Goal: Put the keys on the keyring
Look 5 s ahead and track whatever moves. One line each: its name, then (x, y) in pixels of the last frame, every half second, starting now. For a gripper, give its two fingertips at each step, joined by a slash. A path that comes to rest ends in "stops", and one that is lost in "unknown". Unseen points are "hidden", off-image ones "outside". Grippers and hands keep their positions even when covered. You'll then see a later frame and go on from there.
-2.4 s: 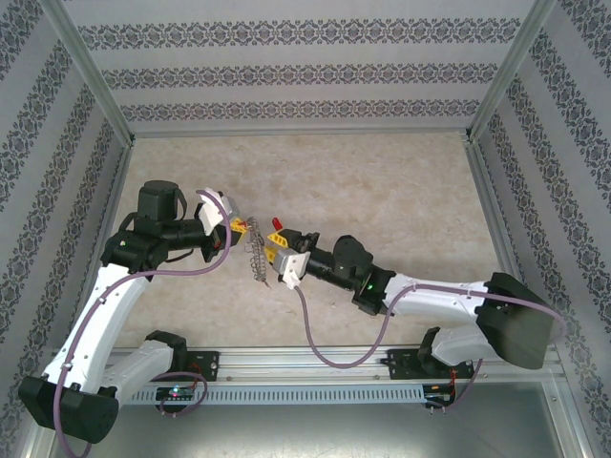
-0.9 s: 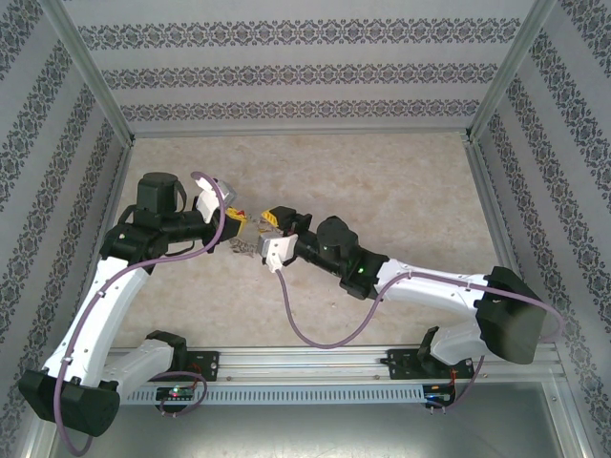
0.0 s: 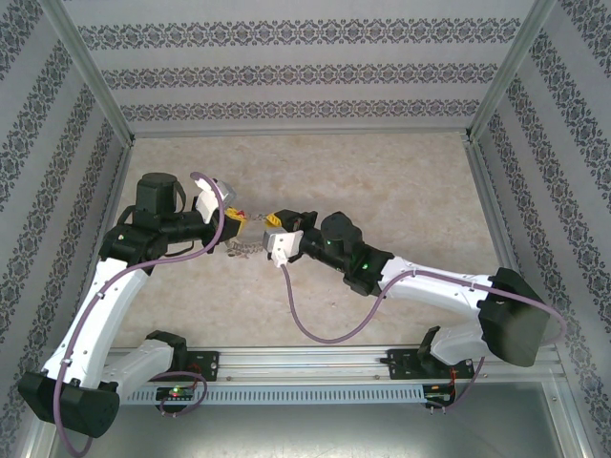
large metal keyring disc: (250, 235) (250, 235) (251, 235) (253, 235) (256, 235) (261, 236) (275, 241) (272, 234) (265, 223) (261, 217) (260, 214)
robot's left gripper: (245, 220)/(245, 220) (246, 220)/(246, 220) (247, 221)/(247, 221) (249, 221)/(249, 221) (249, 220)/(249, 220) (254, 212)/(254, 212) (265, 213)/(265, 213) (270, 214)/(270, 214) (268, 209)/(268, 209) (264, 204)/(264, 204) (263, 199)/(263, 199)
robot's right gripper: (267, 223)/(269, 216) (268, 223)/(270, 216) (268, 221)/(270, 213) (266, 220)/(268, 214) (268, 219)/(268, 218) (275, 229)/(275, 228) (279, 232)/(279, 231) (282, 225)/(282, 224) (283, 221)/(283, 220) (285, 220)/(286, 212) (292, 211)/(297, 195)

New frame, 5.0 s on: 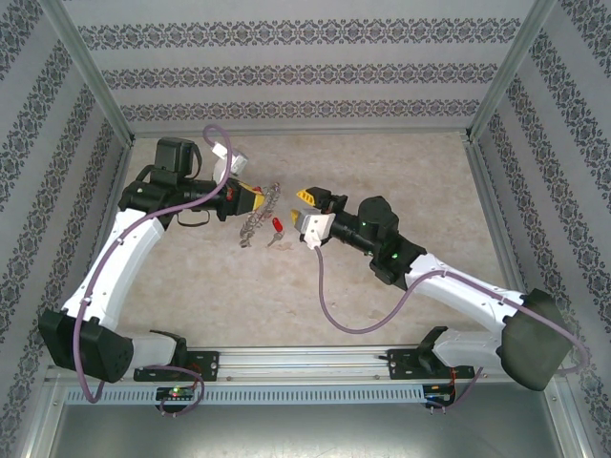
robot's right gripper: (292, 211)/(297, 195) (283, 206)/(289, 185) (273, 199)/(278, 182) (274, 198)/(279, 180) (276, 196)/(279, 185) (276, 201)/(279, 186) (275, 198)/(280, 180) (277, 191)/(280, 179) (276, 188)/(277, 184) (277, 187)/(277, 186) (281, 195)/(281, 194)

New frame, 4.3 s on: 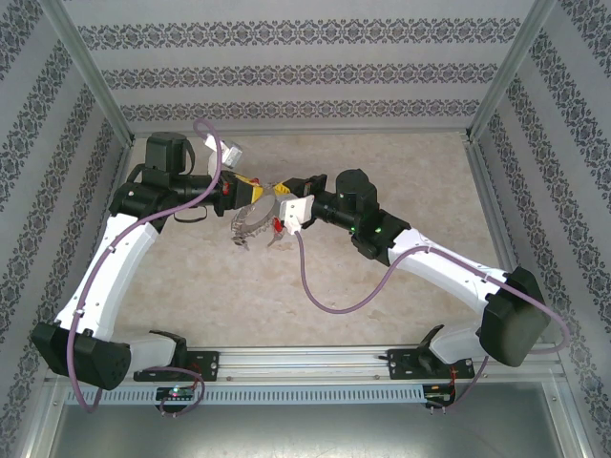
large metal keyring disc: (256, 211) (262, 220) (268, 228) (275, 237) (281, 243) (285, 249) (284, 248) (284, 247) (286, 249) (283, 250) (283, 253)
key with solid red tag: (277, 230) (277, 230) (277, 230) (277, 233) (276, 242) (276, 248) (283, 246) (288, 243) stops
robot's left gripper: (262, 191)/(262, 191) (260, 193)/(260, 193) (258, 198)/(258, 198) (264, 213)/(265, 214) (270, 225)/(271, 226) (272, 227)/(274, 229) (277, 228)/(279, 237) (286, 217)/(284, 230) (285, 234)/(283, 246) (283, 239)/(282, 240) (281, 239)/(281, 240)
robot's right gripper: (277, 188)/(277, 187) (279, 189)/(279, 188) (281, 206)/(281, 205) (275, 226)/(275, 225) (280, 243)/(280, 242) (288, 242)/(288, 241) (293, 239)/(293, 238) (294, 239)/(294, 239) (295, 240)/(295, 239) (296, 239)/(296, 238) (303, 235)/(303, 227)

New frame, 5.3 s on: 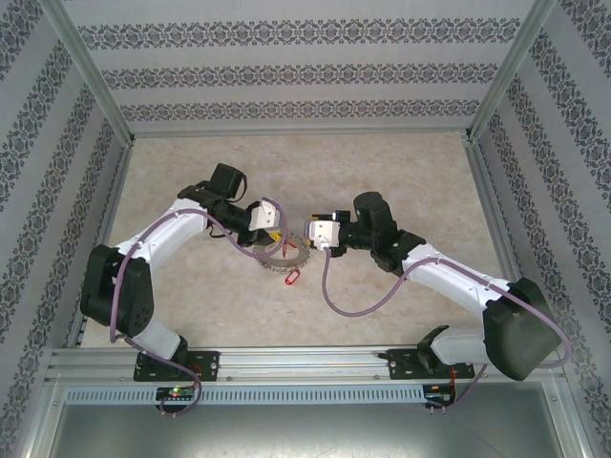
large metal keyring disc: (283, 252) (282, 258) (281, 258) (291, 261) (298, 263) (300, 263) (300, 262) (299, 261) (294, 260) (291, 250) (292, 247)
key with red-framed tag: (292, 277) (291, 280) (294, 280) (298, 281) (307, 281) (309, 281) (309, 281) (308, 283) (306, 285) hidden hidden
robot's left gripper: (281, 238)/(281, 239) (281, 244)/(281, 245) (280, 244)/(280, 245) (283, 254)/(283, 255) (288, 256)/(287, 257) (289, 255)/(289, 256) (290, 254)/(289, 255) (291, 255)/(290, 256) (291, 249)/(291, 250) (294, 234)/(294, 235) (294, 230)/(294, 232)
robot's right gripper: (306, 235)/(307, 224) (307, 237)/(308, 224) (301, 245)/(300, 231) (312, 238)/(311, 223) (312, 254)/(308, 240) (311, 252)/(307, 240) (308, 256)/(304, 244) (307, 260)/(303, 248) (313, 255)/(310, 241) (307, 251)/(305, 237) (306, 242)/(305, 231)

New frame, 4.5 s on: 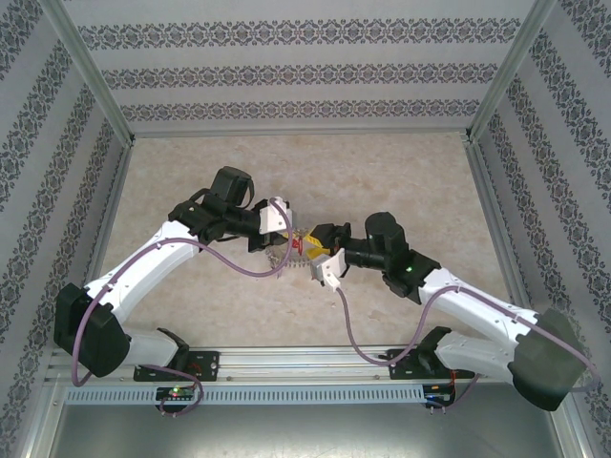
large metal keyring disc: (291, 250) (292, 247) (292, 244) (292, 241) (293, 242) (297, 243) (307, 248) (297, 250) (289, 247) (290, 247) (296, 247)
key with red-framed tag: hidden hidden hidden hidden hidden hidden (326, 274) (312, 284) (302, 276) (307, 269) (322, 260)
robot's left gripper: (294, 234)/(294, 235) (294, 230)/(294, 232) (295, 230)/(295, 231) (295, 228)/(295, 229) (295, 228)/(295, 229) (295, 229)/(295, 230) (289, 219)/(286, 243) (267, 187)/(276, 227) (273, 192)/(281, 217) (287, 220)/(289, 232) (292, 218)/(292, 228)
robot's right gripper: (307, 250)/(305, 237) (306, 242)/(305, 231) (307, 236)/(305, 228) (307, 228)/(307, 225) (310, 225)/(310, 221) (313, 226)/(313, 225) (314, 228)/(314, 227) (308, 226)/(309, 225) (297, 223)/(297, 222) (295, 225)/(295, 224) (293, 227)/(293, 227)

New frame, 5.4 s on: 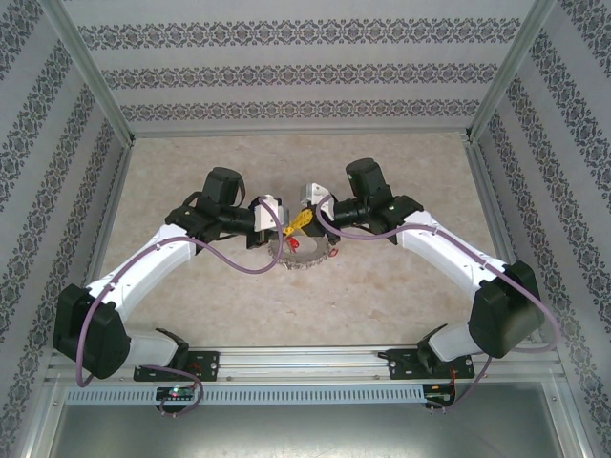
large metal keyring disc: (300, 248) (299, 252) (298, 256) (296, 260) (294, 264) (290, 264) (286, 263) (282, 262) (278, 247) (274, 229) (271, 212)
key with red-framed tag: (333, 252) (318, 250) (303, 248) (290, 249) (285, 256) (286, 260) (289, 262) (292, 265) hidden hidden hidden
robot's left gripper: (293, 229)/(293, 229) (291, 234)/(291, 234) (291, 235)/(291, 235) (291, 238)/(291, 238) (291, 238)/(291, 238) (294, 238)/(294, 238) (295, 242)/(295, 242) (294, 245)/(294, 245) (286, 226)/(286, 244) (280, 213)/(286, 225) (266, 213)/(280, 229)
robot's right gripper: (294, 227)/(294, 226) (314, 231)/(314, 211) (306, 240)/(306, 220) (306, 239)/(304, 218) (304, 244)/(302, 224) (308, 243)/(309, 222) (302, 246)/(294, 222) (300, 244)/(300, 244) (307, 242)/(307, 239) (305, 221)/(306, 219) (293, 214)/(294, 212)

